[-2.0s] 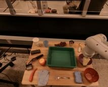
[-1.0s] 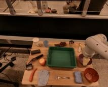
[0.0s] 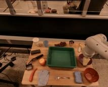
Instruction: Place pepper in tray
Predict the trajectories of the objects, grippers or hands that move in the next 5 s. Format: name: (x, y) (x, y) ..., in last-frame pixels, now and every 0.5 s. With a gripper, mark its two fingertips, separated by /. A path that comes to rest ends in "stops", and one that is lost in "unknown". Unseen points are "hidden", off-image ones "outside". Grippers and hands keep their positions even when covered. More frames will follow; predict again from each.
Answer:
robot's right gripper: (84, 63)/(81, 51) (84, 63)/(81, 51) (84, 63)/(81, 51) (84, 63)/(81, 51) (84, 63)/(79, 51) (84, 63)/(76, 51) (84, 62)/(73, 52) (84, 61)/(72, 55) (84, 61)/(72, 55) (83, 62)/(71, 56) (75, 65)/(62, 59)

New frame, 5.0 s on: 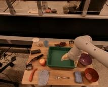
robot's right gripper: (75, 65)/(62, 59) (66, 68)/(52, 65) (65, 68)/(51, 66) (64, 70)/(51, 68) (54, 72)/(39, 72) (45, 73)/(30, 75) (44, 73)/(29, 75) (44, 73)/(29, 75) (37, 75)/(22, 78) (34, 75)/(19, 79) (35, 76)/(21, 80)

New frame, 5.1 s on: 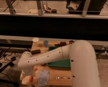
red chili pepper: (33, 75) (33, 75) (33, 75) (33, 75) (33, 75) (32, 75) (32, 75) (32, 75) (34, 72) (37, 66) (39, 61)
robot's right gripper: (35, 76)/(21, 80) (32, 77)/(18, 81) (34, 77)/(20, 81) (35, 77)/(21, 81) (36, 77)/(22, 81) (34, 78)/(24, 80) (34, 78)/(25, 80) (32, 78)/(28, 79) (32, 77)/(28, 78) (34, 71)/(30, 71) (38, 65)/(34, 65)

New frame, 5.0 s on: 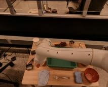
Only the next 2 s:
red chili pepper: (39, 61) (44, 57) (44, 57) (49, 58) (55, 57)
robot's right gripper: (38, 65)/(34, 65) (43, 62)/(40, 62) (44, 62)/(40, 62) (48, 62)/(44, 61) (55, 61)/(52, 60)

